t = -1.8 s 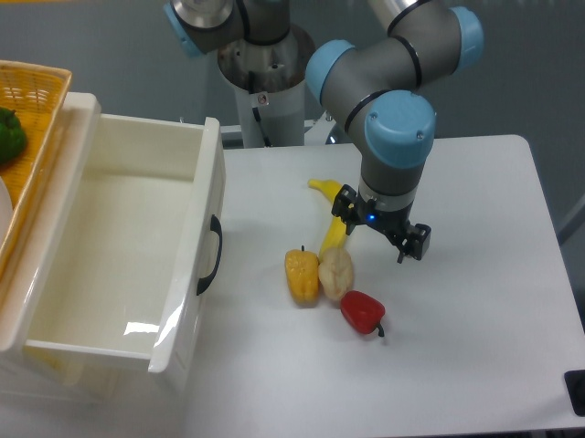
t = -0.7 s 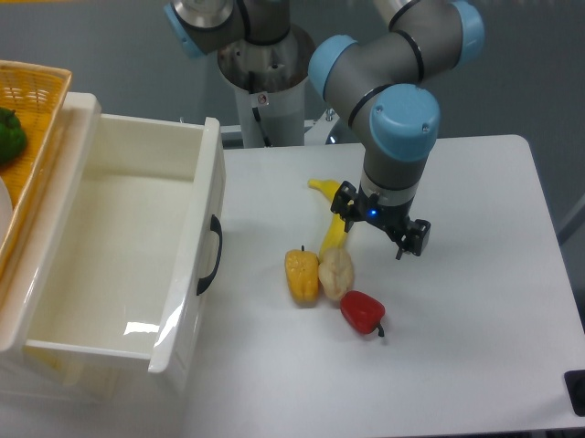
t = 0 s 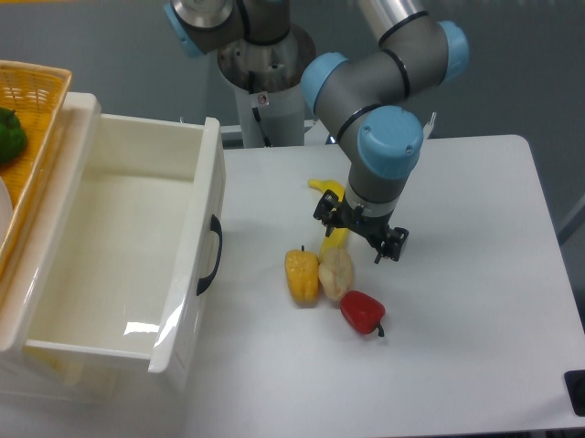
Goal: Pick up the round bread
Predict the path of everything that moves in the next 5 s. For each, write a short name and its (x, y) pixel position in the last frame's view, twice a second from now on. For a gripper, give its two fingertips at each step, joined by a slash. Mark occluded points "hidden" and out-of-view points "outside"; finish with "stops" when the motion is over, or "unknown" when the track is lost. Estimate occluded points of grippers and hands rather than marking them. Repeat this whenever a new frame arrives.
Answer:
round bread: (335, 273) (335, 273) (336, 274) (336, 276) (336, 278) (335, 278) (333, 277) (330, 276) (294, 262) (252, 244) (210, 226)
gripper: (376, 257)/(331, 233) (363, 265)/(318, 243) (352, 274)/(309, 252) (342, 272)/(316, 260) (329, 269)/(329, 269) (338, 270)/(338, 270) (339, 261)/(339, 261) (329, 262)/(329, 262) (286, 252)/(286, 252) (249, 232)/(249, 232) (215, 200)/(215, 200)

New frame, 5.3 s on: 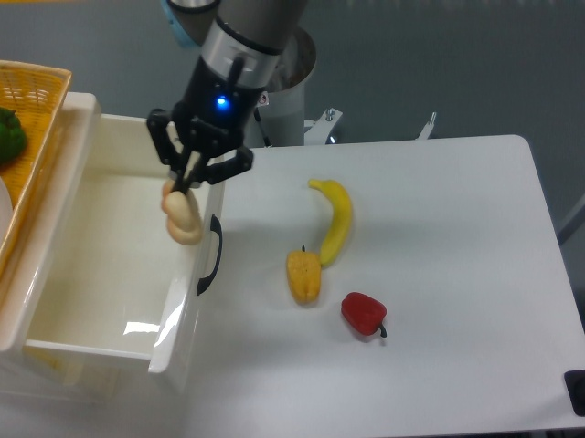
round bread: (182, 214) (151, 214) (137, 215) (126, 214) (122, 205) (129, 198) (129, 197) (122, 198) (127, 207) (156, 217) (187, 224)
gripper: (176, 196)/(176, 196) (141, 197)/(141, 197) (130, 199)/(130, 199) (126, 205)/(116, 199) (143, 208)/(102, 187) (165, 204)/(115, 180) (165, 204)/(114, 179) (164, 204)/(112, 179) (166, 204)/(112, 178) (166, 203)/(111, 176) (213, 208)/(153, 184)

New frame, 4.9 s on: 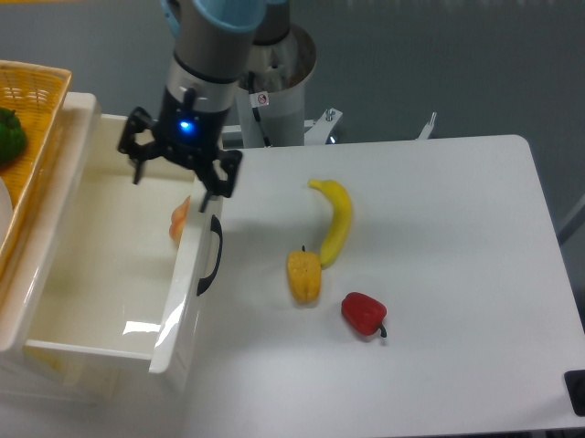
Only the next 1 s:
gripper: (194, 207)/(136, 182) (263, 210)/(204, 187) (335, 206)/(281, 183)

